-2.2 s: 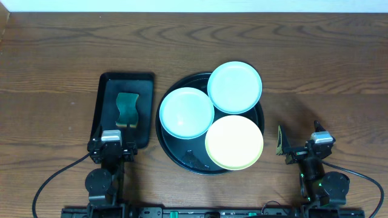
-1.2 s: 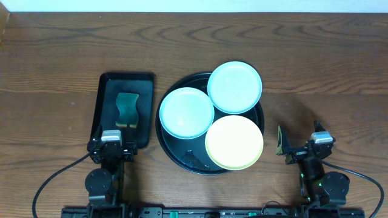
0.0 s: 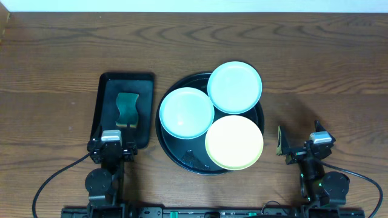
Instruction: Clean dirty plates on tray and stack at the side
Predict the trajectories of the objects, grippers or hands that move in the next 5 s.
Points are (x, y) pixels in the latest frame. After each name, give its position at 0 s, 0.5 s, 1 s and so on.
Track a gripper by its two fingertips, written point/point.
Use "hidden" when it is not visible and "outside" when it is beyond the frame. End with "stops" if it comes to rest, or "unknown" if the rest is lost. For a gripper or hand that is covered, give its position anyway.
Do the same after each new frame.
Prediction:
left gripper: (99, 126)/(129, 125) (100, 119)/(128, 117) (108, 109)/(130, 108) (121, 95)/(135, 97) (128, 87)/(142, 90) (127, 85)/(141, 88) (121, 85)/(136, 87) (120, 84)/(135, 87) (118, 89)/(135, 90) (115, 99)/(137, 99) (116, 107)/(138, 105)
right gripper: (280, 125)/(316, 121) (280, 120)/(318, 114) (277, 107)/(312, 99) (268, 87)/(290, 79) (260, 73)/(270, 66) (236, 83)/(244, 74) (212, 102)/(220, 94) (208, 110)/(217, 109) stops

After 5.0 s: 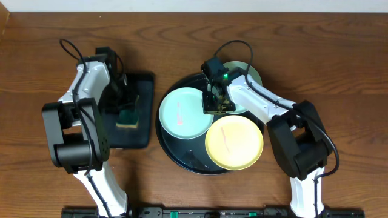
green and yellow sponge: (127, 110) (129, 111) (127, 105) (122, 96) (122, 96) (121, 96) (121, 96) (121, 96) (121, 96) (126, 97) (166, 101)
left gripper: (116, 107)/(138, 105) (124, 110)/(134, 110) (122, 104)/(131, 105) (118, 95)/(127, 96) (117, 95)/(126, 96) (117, 95)/(126, 96) (117, 95)/(126, 96) (117, 95)/(126, 96) (117, 95)/(126, 96) (121, 95)/(131, 96) (161, 99)/(170, 101)

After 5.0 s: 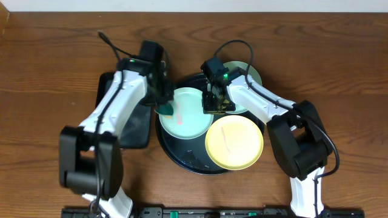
green and yellow sponge: (166, 101) (181, 113) (183, 106) (181, 115) (182, 105) (182, 117) (181, 117) (176, 114) (158, 97) (141, 80) (126, 82)
mint green plate: (235, 87) (235, 87) (236, 88) (234, 87) (234, 87) (230, 85) stops
left gripper: (161, 99)/(170, 101) (176, 111)/(185, 113) (178, 104)/(187, 105) (176, 113)/(185, 114) (177, 104)/(186, 105) (178, 114)/(186, 117) (176, 114)/(184, 117) (171, 111)/(179, 113) (154, 95)/(162, 96) (136, 79)/(146, 79) (121, 82)/(131, 81)

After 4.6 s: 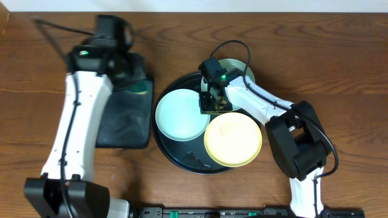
green and yellow sponge: (137, 77) (123, 83) (121, 85) stops
mint green plate: (182, 115) (182, 115) (187, 102) (193, 87) (197, 79) (188, 87) (226, 81) (275, 70) (282, 89) (287, 105) (288, 106)
left gripper: (133, 76)/(142, 76) (119, 83)/(128, 82) (116, 84)/(125, 83) stops
right gripper: (205, 111)/(211, 110) (204, 111)/(210, 110) (206, 101)/(212, 99) (209, 88)/(214, 85) (207, 80)/(212, 77) (201, 88)/(206, 84) (246, 83)/(250, 80) (304, 74)/(307, 71) (307, 96)/(310, 93) (309, 114)/(312, 112) (284, 116)/(286, 110)

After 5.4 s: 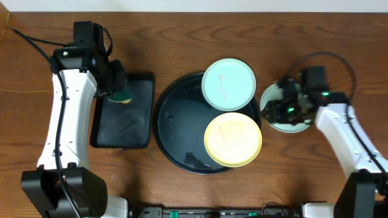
green and yellow sponge: (121, 85) (121, 85) (121, 84) (132, 86) (156, 96) (174, 108) (185, 116) (184, 116) (178, 115) (181, 113) (183, 114)
yellow plate: (233, 140) (233, 139) (215, 145) (192, 125) (187, 121) (186, 119) stops
left gripper: (116, 85)/(125, 84) (116, 85)/(125, 84) (116, 84)/(125, 82) (127, 85)/(137, 84) (151, 94)/(161, 96) (169, 106)/(179, 108) (180, 114)/(189, 116) (179, 114)/(188, 115) (173, 114)/(182, 114) (176, 112)/(185, 113) (178, 113)/(187, 115)
right gripper: (263, 117)/(266, 108) (257, 131)/(260, 128) (238, 133)/(242, 131) (214, 119)/(218, 118) (207, 118)/(212, 117) (206, 117)/(211, 116) stops

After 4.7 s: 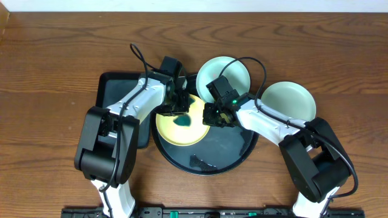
green and yellow sponge: (184, 111) (183, 117) (182, 119) (178, 109) (161, 95) (133, 88) stops
yellow plate: (183, 119) (183, 121) (182, 122) (181, 119) (182, 119) (188, 116) (199, 109) (202, 99) (203, 94) (214, 109) (255, 88)
left gripper: (179, 110)/(187, 111) (178, 115)/(187, 117) (177, 117)/(186, 119) (173, 108)/(182, 109) (157, 94)/(166, 95) (128, 89)/(137, 87) stops
right gripper: (204, 117)/(209, 116) (204, 118)/(209, 117) (204, 118)/(208, 117) (203, 118)/(208, 117) (203, 117)/(208, 116) (207, 111)/(212, 110) (217, 103)/(222, 100) (218, 98)/(223, 95) (217, 97)/(222, 93) (232, 105)/(236, 102) (279, 90)/(283, 87)

